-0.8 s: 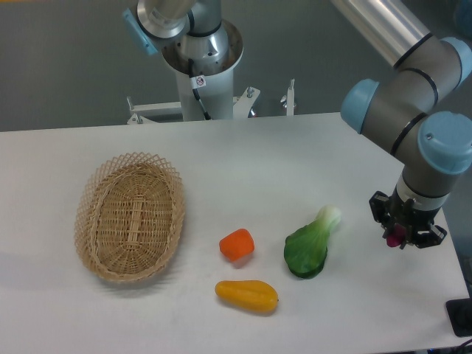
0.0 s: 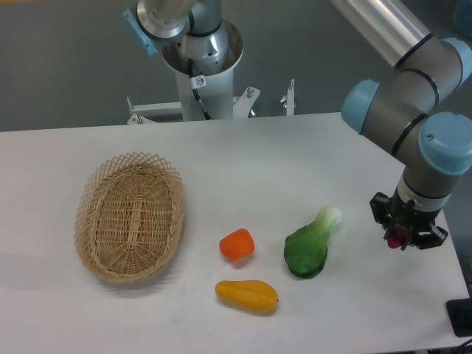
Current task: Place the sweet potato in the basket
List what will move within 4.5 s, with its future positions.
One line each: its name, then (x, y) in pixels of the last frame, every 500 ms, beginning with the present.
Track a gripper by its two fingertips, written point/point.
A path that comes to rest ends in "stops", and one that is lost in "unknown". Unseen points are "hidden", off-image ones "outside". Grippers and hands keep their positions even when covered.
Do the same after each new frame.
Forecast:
purple sweet potato: (403, 232) (388, 218) (376, 210) (349, 206) (303, 206) (229, 206) (173, 213) (145, 230) stops
gripper: (398, 244)/(391, 239) (388, 226)/(381, 222) (368, 223)/(362, 218) (347, 221)/(341, 216) (293, 217)/(287, 212) (220, 220)/(215, 215) (146, 217)/(141, 212) (140, 226)/(118, 196) (175, 236)/(148, 207) (287, 237)/(254, 209)

